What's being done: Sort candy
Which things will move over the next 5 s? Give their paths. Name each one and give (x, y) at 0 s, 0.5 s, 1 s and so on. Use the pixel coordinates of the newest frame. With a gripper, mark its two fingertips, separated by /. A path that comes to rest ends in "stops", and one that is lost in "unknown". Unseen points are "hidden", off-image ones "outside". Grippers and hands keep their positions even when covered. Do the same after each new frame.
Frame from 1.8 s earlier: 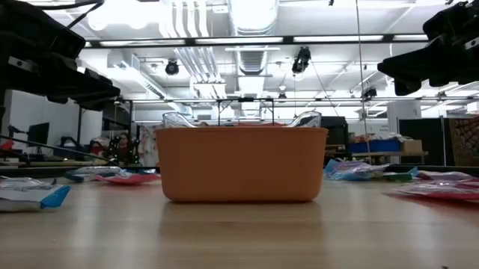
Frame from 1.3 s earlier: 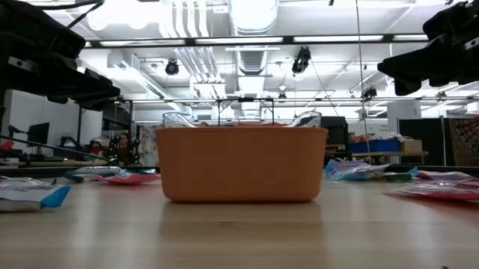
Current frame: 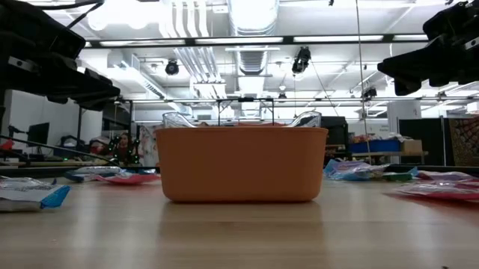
robot's left gripper: (117, 94)/(110, 92) (117, 94)/(110, 92) (117, 94)/(110, 92) (124, 65)/(118, 62) outside outside (140, 30)/(136, 23) (147, 40)/(145, 33) (148, 30)/(145, 23) (151, 31)/(149, 24) (153, 34)/(150, 27)
robot's right gripper: (383, 77)/(379, 79) (383, 77)/(379, 79) (383, 77)/(379, 79) (381, 75)/(377, 76) (370, 83)/(370, 87) (376, 90)/(378, 93) (367, 72)/(369, 76) (362, 80)/(366, 86) (361, 117)/(374, 122) (371, 149)/(385, 148) (360, 166)/(373, 165)

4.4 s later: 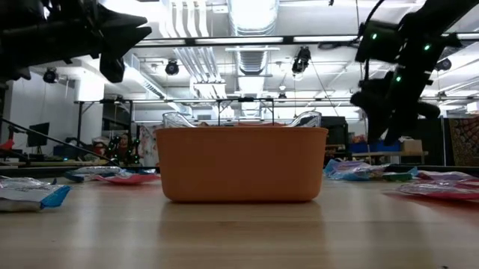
purple candy packet: (349, 167) (348, 166) (349, 165) (351, 159) (344, 134) (323, 86) (298, 47) (276, 42) (263, 60) (250, 78) (248, 83)
robot's left gripper: (151, 30)/(148, 23) (153, 34)/(150, 27) (153, 35)/(151, 28) (155, 40)/(153, 33) (155, 40)/(153, 33) (155, 41)/(153, 34) (154, 35)/(152, 28) (152, 26)/(149, 19) (152, 26)/(149, 18) (153, 37)/(150, 29) (162, 44)/(159, 36)
robot's right gripper: (371, 145)/(386, 145) (359, 163)/(373, 162) (362, 171)/(373, 170) (364, 163)/(364, 163) (353, 129)/(353, 129) (326, 83)/(326, 83) (304, 49)/(304, 49) (281, 55)/(281, 55) (252, 66)/(252, 66) (255, 83)/(255, 83) (256, 85)/(256, 85)

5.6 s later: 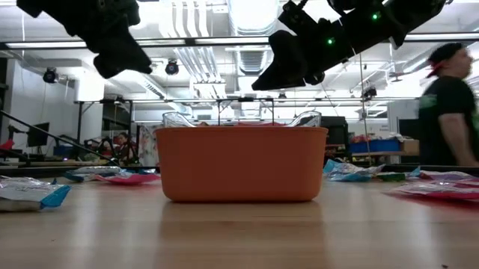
white and blue Hershey's bar: (96, 173) (96, 173) (96, 173) (96, 173) (97, 172) (98, 171) (96, 164) (104, 134) (138, 83) (169, 44) (195, 53)
robot's left gripper: (148, 73)/(148, 68) (112, 110)/(112, 107) (101, 140)/(100, 141) (98, 150)/(96, 155) (102, 163)/(103, 170) (98, 175)/(98, 177) (96, 168)/(97, 169) (105, 144)/(106, 145) (153, 70)/(153, 68) (185, 17)/(184, 13) (212, 48)/(211, 43)
robot's right gripper: (254, 88)/(260, 88) (263, 63)/(268, 66) (286, 51)/(289, 55) (284, 69)/(287, 72) (285, 72)/(289, 75) (286, 72)/(289, 75) (286, 71)/(290, 74) (286, 71)/(290, 74) (286, 60)/(290, 65) (297, 19)/(298, 27) outside/(311, 7)

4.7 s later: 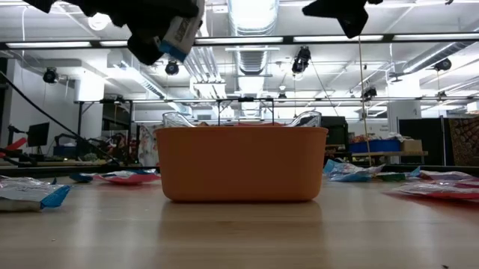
white and blue Hershey's bar: (183, 25) (204, 77) (216, 89) hidden hidden hidden hidden hidden hidden hidden hidden
robot's left gripper: (198, 22)/(197, 17) (223, 81)/(223, 78) (234, 92)/(234, 87) (225, 95)/(224, 84) (177, 63)/(166, 54) (156, 37)/(145, 27) (150, 31)/(146, 24) (147, 28)/(145, 22) (148, 30)/(146, 24) (148, 39)/(147, 33) (129, 97)/(134, 93)
robot's right gripper: outside/(304, 11) outside outside outside (346, 63)/(351, 72) (356, 103)/(366, 106) (358, 119)/(367, 120) (355, 124)/(364, 125) (355, 148)/(364, 147) (343, 150)/(351, 149) (336, 133)/(344, 135)

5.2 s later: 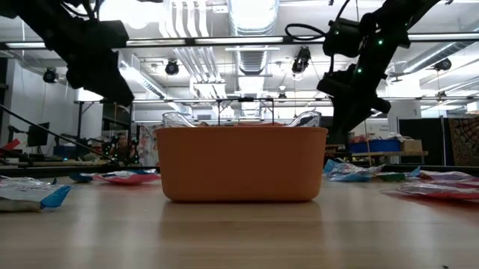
pink candy packet: (128, 179) (128, 179) (129, 179) (127, 161) (124, 143) (125, 119) (157, 85) (193, 86) (221, 103) (225, 123) hidden
robot's left gripper: (127, 104)/(130, 101) (118, 134)/(111, 133) (120, 173)/(108, 181) (114, 186)/(108, 191) (97, 181)/(97, 181) (114, 121)/(114, 121) (149, 86)/(149, 86) (192, 85)/(192, 85) (217, 106)/(217, 106) (217, 114)/(218, 114) (215, 113)/(216, 113)

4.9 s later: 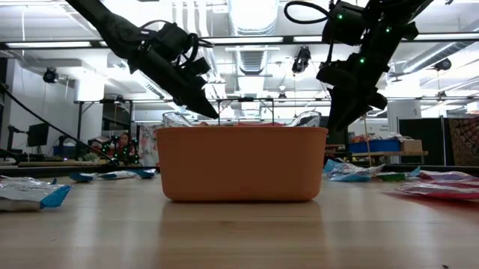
robot's left gripper: (215, 115)/(216, 115) (206, 81)/(206, 79) (175, 53)/(172, 48) (173, 44)/(169, 39) (176, 47)/(173, 43) (181, 45)/(179, 44) (182, 47)/(180, 48) (184, 44)/(183, 45) (184, 46)/(183, 45) (183, 48)/(182, 47) (177, 57)/(175, 55)
robot's right gripper: (330, 127)/(337, 129) (331, 127)/(338, 130) (383, 134)/(393, 138) (466, 128)/(478, 132) (476, 126)/outside outside outside outside outside outside outside

